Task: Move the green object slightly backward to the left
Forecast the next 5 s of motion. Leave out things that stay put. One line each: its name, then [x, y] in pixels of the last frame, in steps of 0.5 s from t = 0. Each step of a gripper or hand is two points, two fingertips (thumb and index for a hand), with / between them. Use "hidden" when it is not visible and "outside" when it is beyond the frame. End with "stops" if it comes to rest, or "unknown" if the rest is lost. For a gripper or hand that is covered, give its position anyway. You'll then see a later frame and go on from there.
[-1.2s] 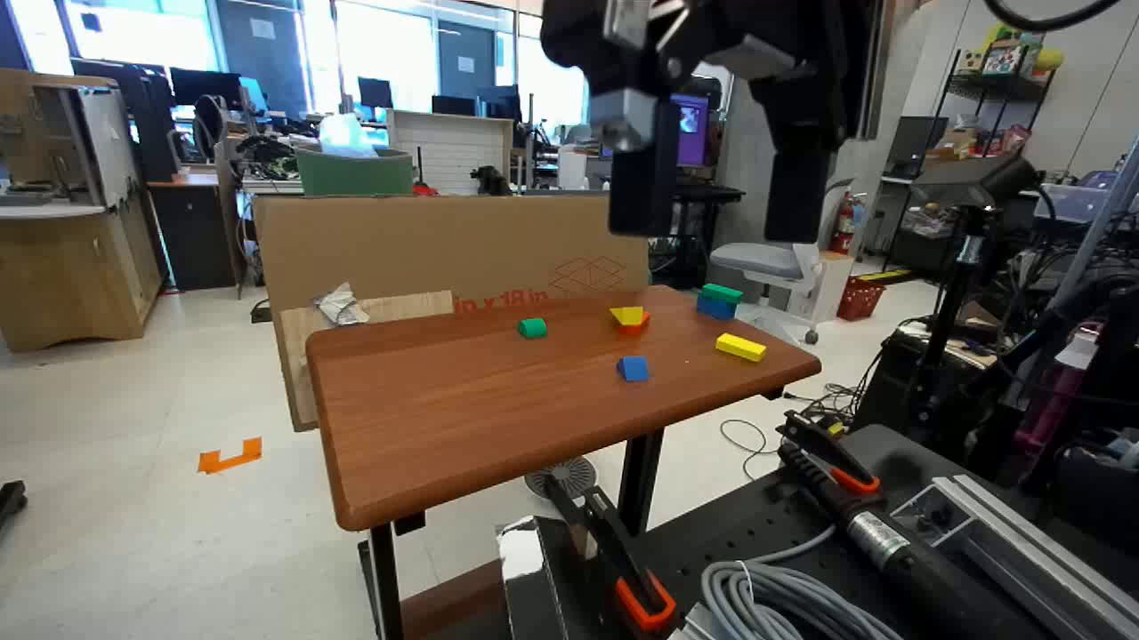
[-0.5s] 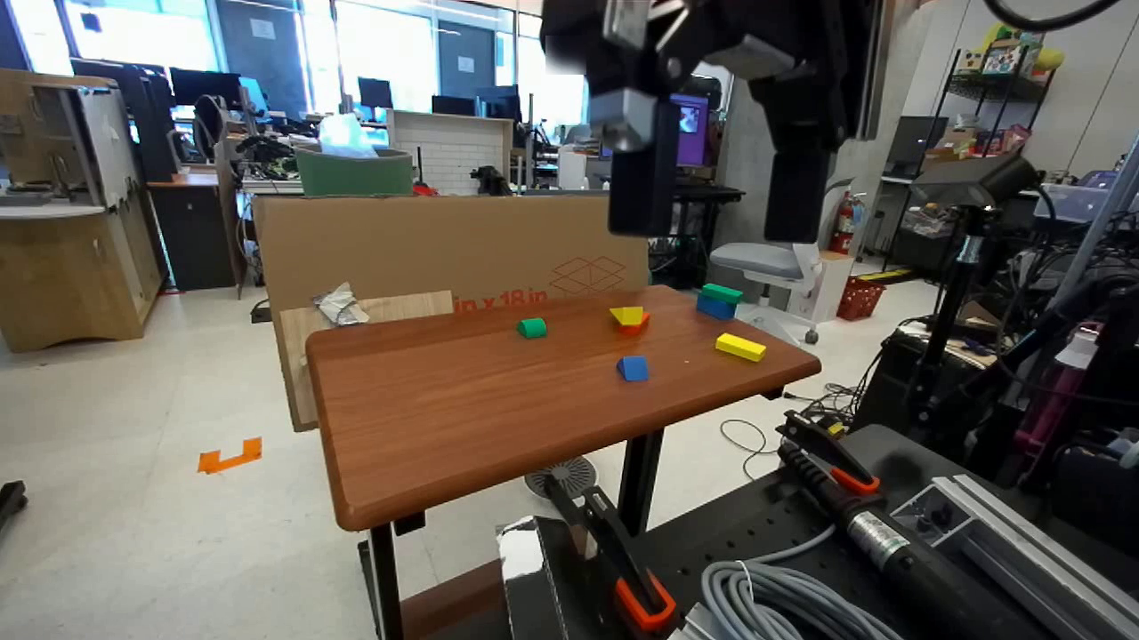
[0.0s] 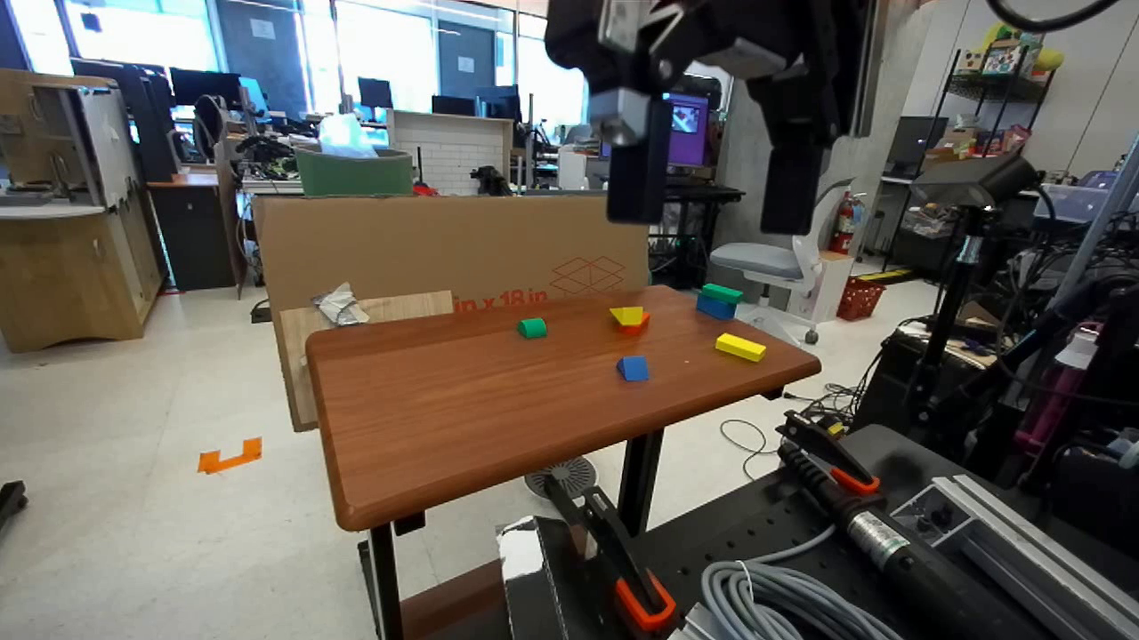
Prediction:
operator's hand: outside outside [1026, 296]/[999, 334] [978, 321]/[964, 348] [955, 356]/[945, 375] [938, 391]/[925, 404] [925, 415]/[904, 424] [924, 423]/[900, 425] [914, 421]/[890, 420] [907, 419]/[881, 422] [916, 411]/[892, 413]
gripper: [783, 230]/[648, 223] [702, 177]/[595, 175] [624, 160]/[536, 160] [602, 181]/[528, 188] [593, 210]/[530, 221] [570, 249]/[510, 256] [564, 270]/[507, 277] [575, 298]/[520, 307] [578, 317]/[524, 327] [575, 319]/[523, 331] [551, 328]/[515, 339]

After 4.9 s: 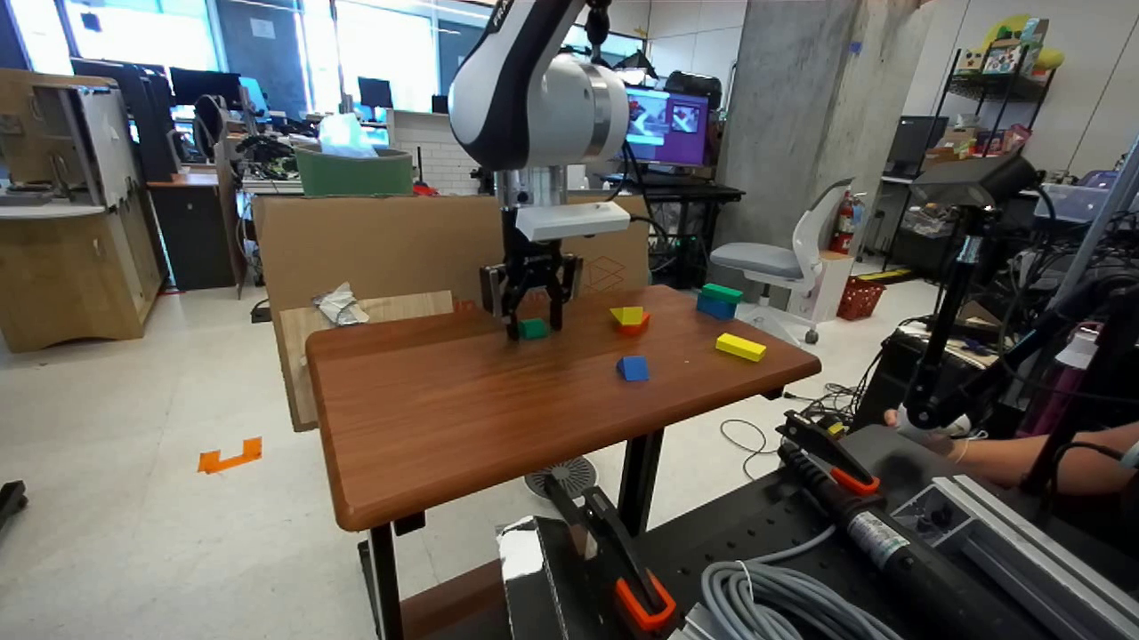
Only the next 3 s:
green cylinder block: [532, 329] [525, 322] [520, 303] [517, 323] [511, 367] [504, 391] [504, 393]
operator's hand: [911, 416]/[886, 416] [948, 376]/[930, 394] [1025, 366]/[1002, 385] [1027, 396]/[998, 419] [1008, 431]/[972, 443] [1030, 410]/[1000, 418] [1055, 370]/[1032, 380]
gripper: [556, 327]/[515, 338] [533, 323]/[515, 330] [528, 296]/[508, 302] [531, 320]/[509, 328] [519, 367]/[497, 380] [515, 381]/[489, 401] [515, 346]/[456, 385]

